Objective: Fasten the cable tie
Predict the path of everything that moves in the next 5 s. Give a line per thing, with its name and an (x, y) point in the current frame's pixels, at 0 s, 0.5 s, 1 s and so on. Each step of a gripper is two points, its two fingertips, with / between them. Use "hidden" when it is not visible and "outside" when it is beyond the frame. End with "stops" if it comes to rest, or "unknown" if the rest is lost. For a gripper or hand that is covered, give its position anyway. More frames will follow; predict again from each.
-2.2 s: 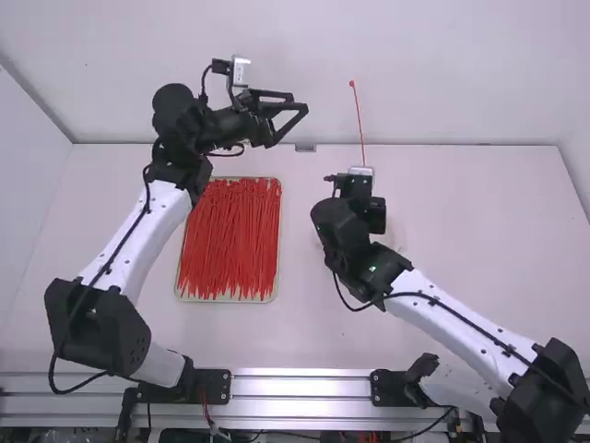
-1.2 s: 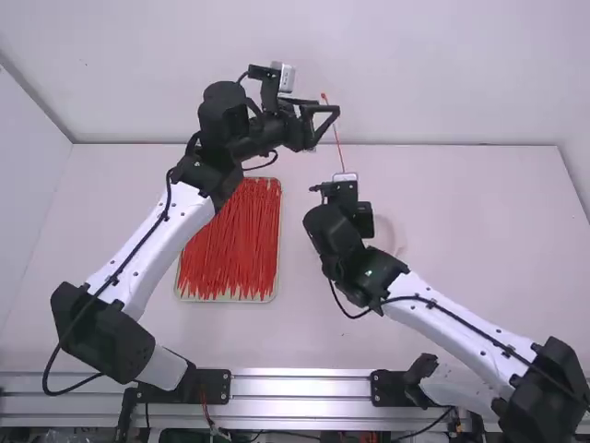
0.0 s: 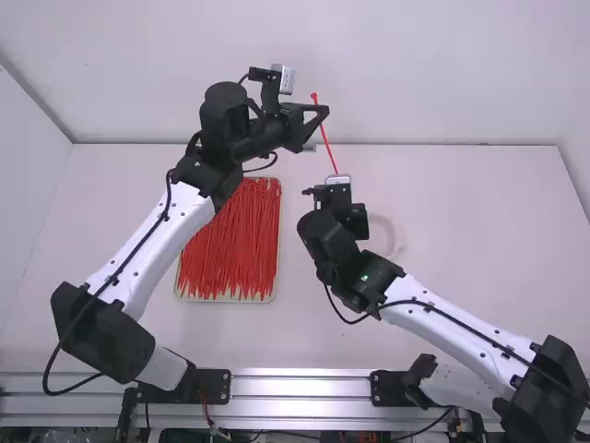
red cable tie: (329, 150) (322, 151) (309, 148) (306, 153) (315, 162) stops
robot's left gripper: (327, 110)/(327, 110) (327, 111)/(327, 111) (309, 104)/(309, 104) (310, 112)/(310, 112) (327, 128)/(327, 128) (331, 134)/(331, 134) (331, 134)/(331, 134) (331, 130)/(332, 137) (329, 115)/(331, 136) (323, 115)/(324, 127) (323, 115)/(324, 127)
robot's right gripper: (343, 192)/(343, 192) (315, 193)/(355, 186) (308, 186)/(352, 172) (324, 173)/(363, 152) (336, 182)/(356, 145) (337, 173)/(348, 135) (314, 175)/(319, 150) (316, 163)/(316, 163) stops

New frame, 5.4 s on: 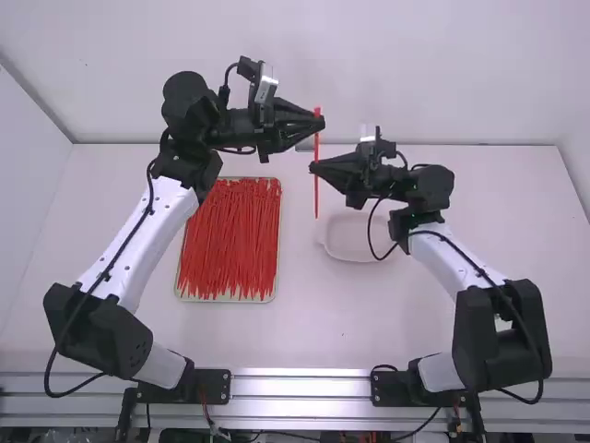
red cable tie: (316, 162) (317, 161) (316, 161) (315, 170) (313, 176) (303, 171) (298, 170) (298, 176) (298, 183) (301, 193) (303, 196)
robot's left gripper: (323, 120)/(324, 124) (324, 122)/(324, 122) (323, 123)/(323, 123) (322, 128)/(322, 128) (317, 125)/(317, 125) (311, 120)/(311, 120) (295, 111)/(295, 111) (290, 113)/(290, 113) (291, 117)/(291, 117) (300, 135)/(300, 135) (305, 139)/(305, 139)
robot's right gripper: (311, 165)/(311, 165) (312, 167)/(313, 163) (319, 185)/(324, 149) (327, 198)/(329, 156) (337, 208)/(337, 159) (333, 212)/(333, 162) (318, 218)/(316, 174) (316, 217)/(315, 178) (318, 231)/(318, 201) (314, 234)/(314, 208) (303, 238)/(303, 222)

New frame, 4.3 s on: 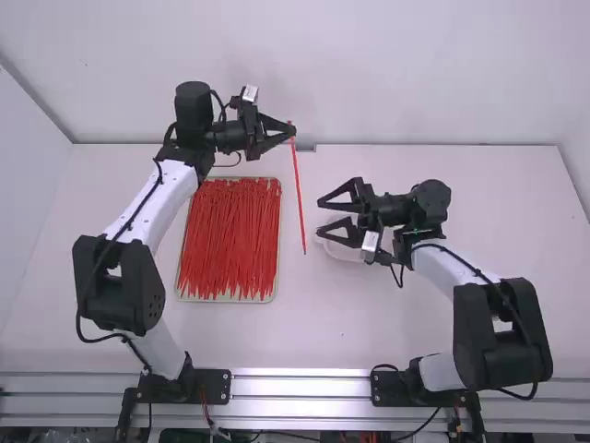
red cable tie: (298, 186) (303, 196) (304, 197) (305, 196) (305, 195) (305, 193) (304, 190) (304, 186) (304, 180) (304, 170) (305, 161)
robot's left gripper: (295, 129)/(295, 129) (305, 139)/(305, 139) (305, 139)/(305, 139) (305, 138)/(305, 138) (305, 138)/(305, 138) (305, 139)/(305, 139) (304, 141)/(304, 141) (304, 142)/(304, 142) (304, 141)/(304, 141) (306, 117)/(306, 117) (308, 128)/(308, 128)
robot's right gripper: (318, 232)/(319, 203) (307, 238)/(307, 215) (302, 236)/(301, 228) (302, 234)/(302, 229) (302, 232)/(302, 231) (302, 231)/(302, 231) (293, 225)/(293, 225) (292, 217)/(292, 217) (300, 210)/(300, 210) (302, 171)/(302, 171) (296, 166)/(296, 166)

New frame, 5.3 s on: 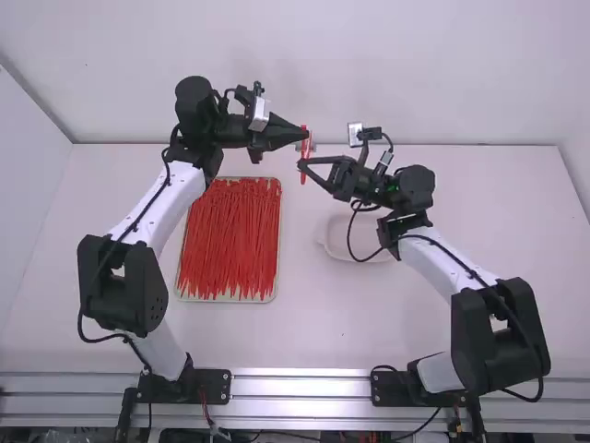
robot's left gripper: (308, 134)/(308, 134) (308, 138)/(308, 138) (311, 138)/(311, 138) (314, 140)/(314, 140) (312, 137)/(312, 137) (310, 138)/(310, 138) (310, 140)/(310, 140) (315, 146)/(315, 146) (316, 148)/(316, 148) (316, 146)/(316, 146) (314, 151)/(314, 151)
robot's right gripper: (300, 163)/(300, 163) (294, 167)/(294, 167) (295, 166)/(295, 166) (298, 165)/(298, 165) (297, 167)/(297, 167) (297, 167)/(297, 167) (298, 165)/(298, 165) (303, 157)/(303, 157) (305, 152)/(305, 152) (310, 148)/(310, 148) (321, 137)/(322, 136)

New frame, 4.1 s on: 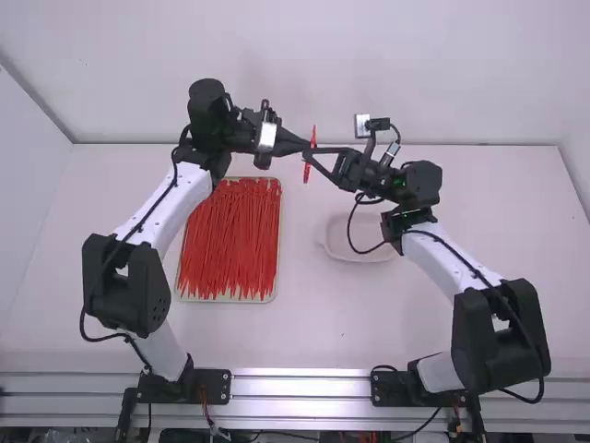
red cable tie: (310, 156) (311, 160) (313, 165) (314, 169) (316, 176) (319, 174) (325, 171) (323, 160) (327, 153) (332, 147) (331, 138)
robot's left gripper: (316, 147)/(316, 147) (315, 144)/(315, 144) (317, 155)/(317, 155) (322, 159)/(322, 159) (323, 165)/(323, 165) (323, 170)/(323, 170) (327, 178)/(327, 178) (328, 185)/(328, 185) (330, 186)/(330, 186) (329, 180)/(329, 180) (325, 165)/(325, 165)
robot's right gripper: (306, 151)/(306, 151) (313, 146)/(313, 145) (320, 137)/(320, 136) (316, 137)/(316, 137) (322, 143)/(322, 143) (340, 140)/(340, 140) (330, 123)/(330, 123) (319, 104)/(319, 104) (329, 94)/(329, 94) (329, 122)/(332, 111) (325, 151)/(327, 142)

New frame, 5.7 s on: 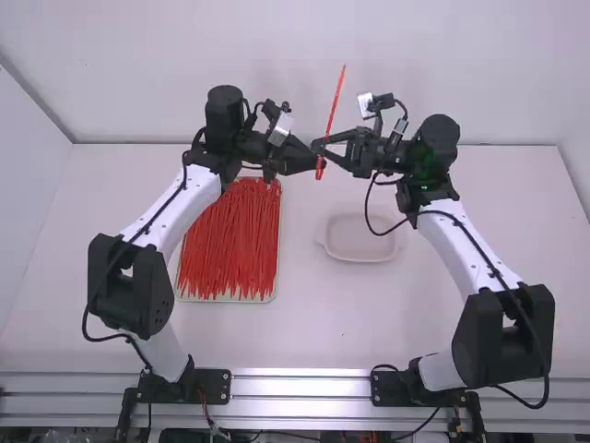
red cable tie: (329, 127) (331, 128) (355, 150) (363, 179) (368, 205) (358, 217) (348, 230) stops
robot's left gripper: (325, 164)/(325, 164) (326, 148)/(322, 169) (285, 139)/(293, 156) (270, 171)/(284, 185) (266, 190)/(283, 203) (262, 194)/(281, 205) (256, 195)/(278, 205) (236, 192)/(264, 201) (226, 190)/(257, 199) (216, 192)/(246, 199) (199, 192)/(224, 195)
robot's right gripper: (312, 145)/(312, 145) (315, 150)/(315, 150) (339, 167)/(339, 167) (347, 191)/(347, 191) (355, 212)/(355, 212) (349, 222)/(350, 222) (342, 220)/(373, 222) (350, 217)/(384, 219) (347, 218)/(383, 216) (358, 227)/(393, 225) (400, 251)/(425, 252)

